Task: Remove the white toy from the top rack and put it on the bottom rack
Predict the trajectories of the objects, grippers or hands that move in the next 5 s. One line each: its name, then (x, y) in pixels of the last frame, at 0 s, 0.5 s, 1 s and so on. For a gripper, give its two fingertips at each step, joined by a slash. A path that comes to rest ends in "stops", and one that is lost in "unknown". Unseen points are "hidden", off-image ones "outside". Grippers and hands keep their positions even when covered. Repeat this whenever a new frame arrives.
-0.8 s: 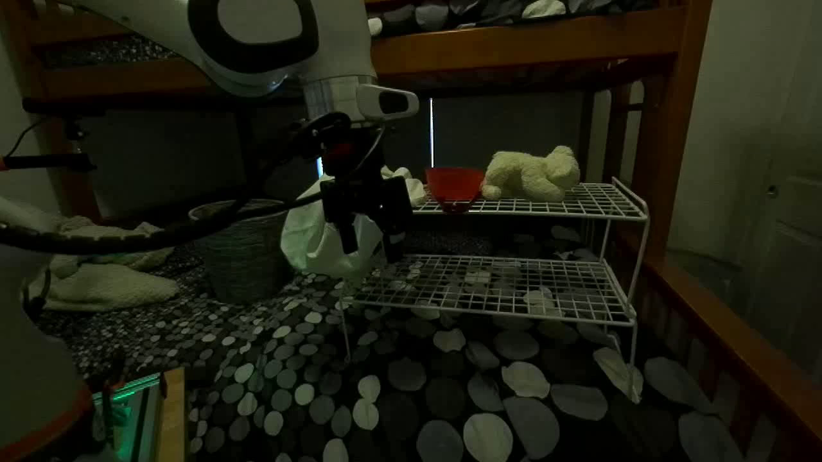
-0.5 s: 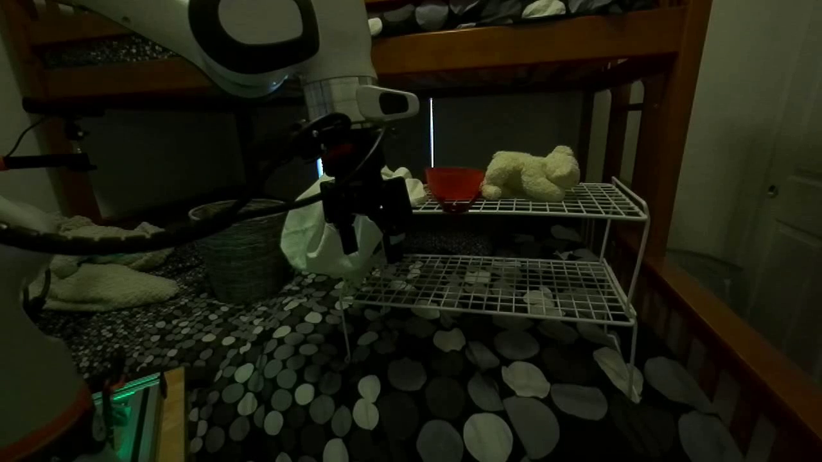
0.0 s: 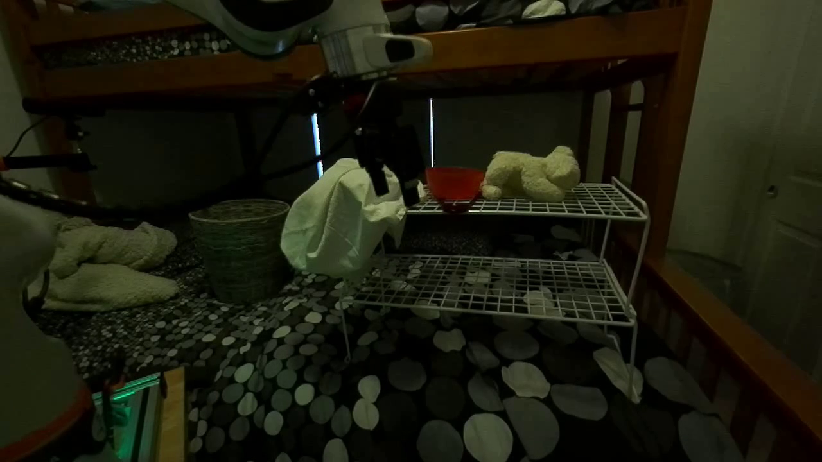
white plush bear: (530, 175) (530, 175) (530, 175) (530, 175) (530, 175) (530, 175) (529, 175) (552, 162) (547, 186) (515, 281) (538, 285)
gripper: (413, 204)/(384, 196) (488, 132)/(465, 125) (523, 139)/(506, 125) (546, 129)/(535, 109) (549, 161)/(543, 139) (548, 176)/(546, 160) (539, 176)/(539, 172) (560, 161)/(560, 158) (561, 157)/(565, 155) (506, 293)/(513, 291) (531, 279)/(538, 276)

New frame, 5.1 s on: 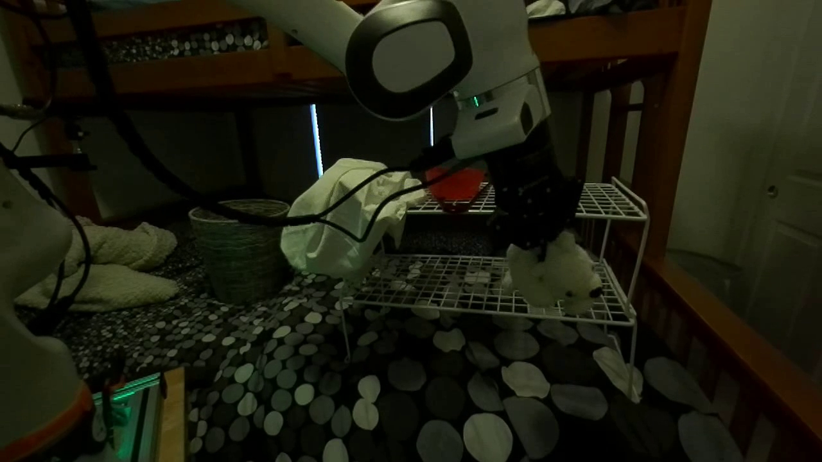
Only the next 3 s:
white plush bear: (552, 271) (552, 238) (550, 263) (559, 308) (569, 282) hidden hidden
gripper: (548, 265)/(555, 261) (547, 234)/(552, 231) (539, 257)/(545, 255) (552, 308)/(558, 305) (563, 261)/(567, 256) (534, 249)/(537, 244) (530, 291)/(545, 265)

